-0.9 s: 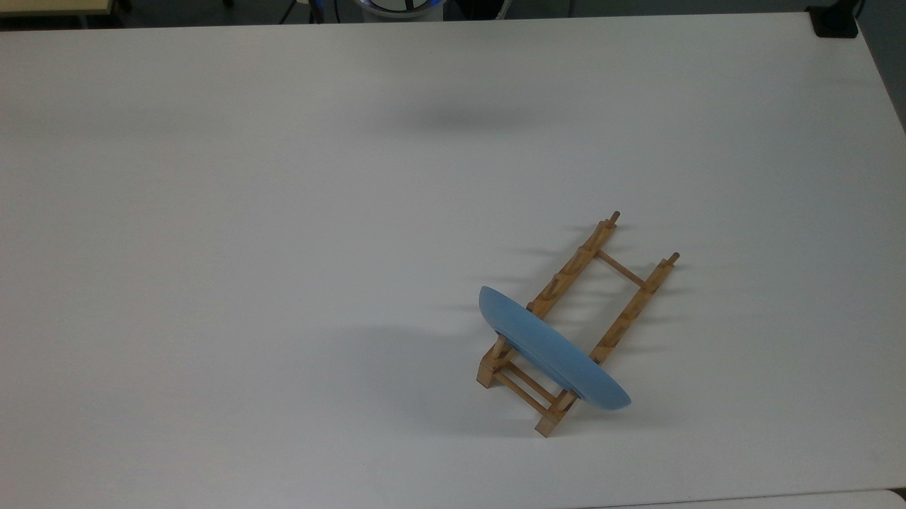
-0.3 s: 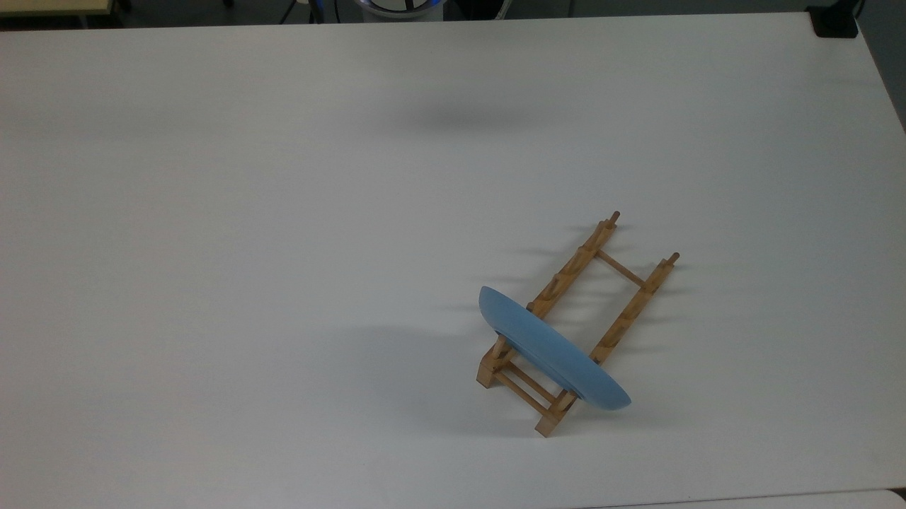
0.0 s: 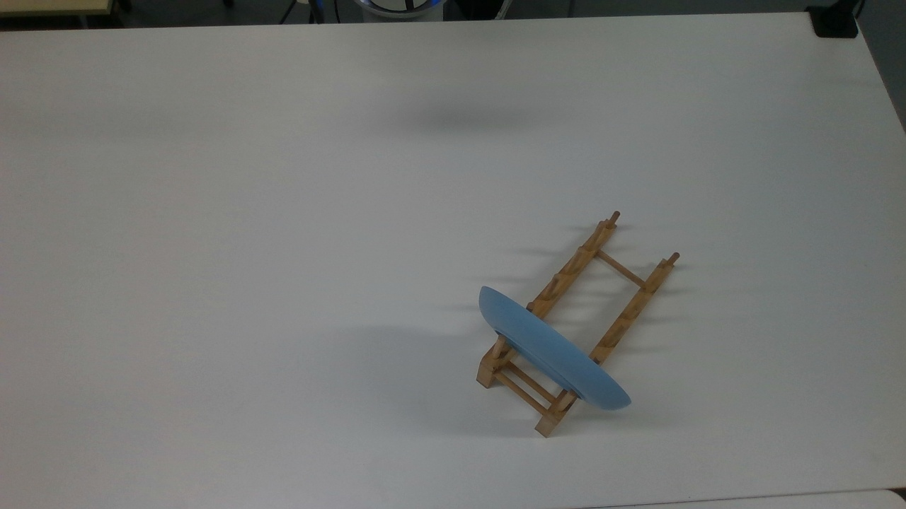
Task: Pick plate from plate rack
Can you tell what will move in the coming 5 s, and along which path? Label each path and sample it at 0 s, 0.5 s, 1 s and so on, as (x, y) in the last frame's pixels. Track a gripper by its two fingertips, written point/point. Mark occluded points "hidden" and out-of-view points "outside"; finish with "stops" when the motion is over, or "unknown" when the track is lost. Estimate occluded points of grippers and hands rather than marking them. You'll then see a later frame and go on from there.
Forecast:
gripper: (326, 21)/(408, 11) (326, 21)/(408, 10) (327, 22)/(408, 9) (322, 25)/(401, 4) (303, 35)/(389, 16) (317, 75)/(413, 62) (384, 180)/(475, 181) (422, 246)/(506, 251) (451, 284)/(529, 292) (474, 305)/(528, 313) (490, 319)/(500, 321)

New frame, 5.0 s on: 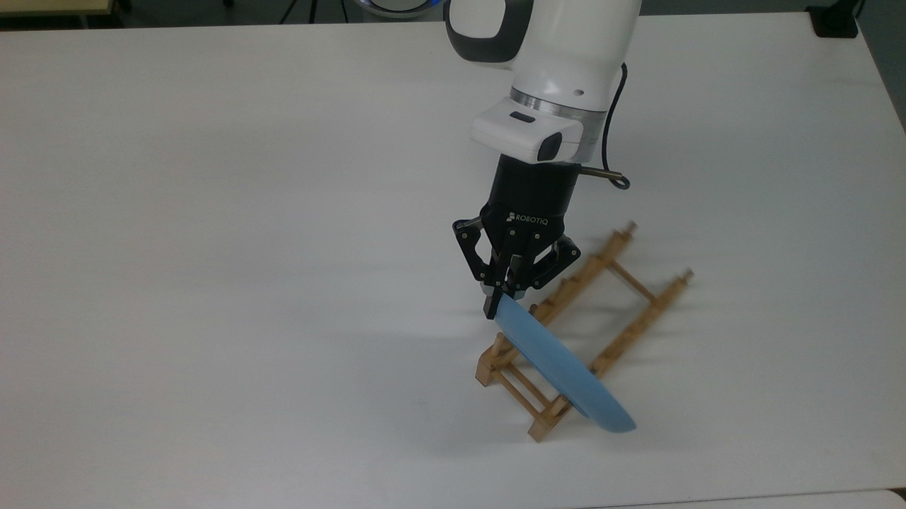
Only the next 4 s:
blue plate: (562, 363) (569, 356) (574, 297) (456, 169) (382, 119) (368, 173) (362, 189) stops
gripper: (490, 319)/(499, 321) (493, 317)/(499, 318) (485, 246)/(492, 247) (395, 125)/(401, 125) (304, 113)/(309, 111) (306, 170)/(310, 169) (297, 188)/(304, 187) (255, 190)/(312, 182) (243, 100)/(313, 108)

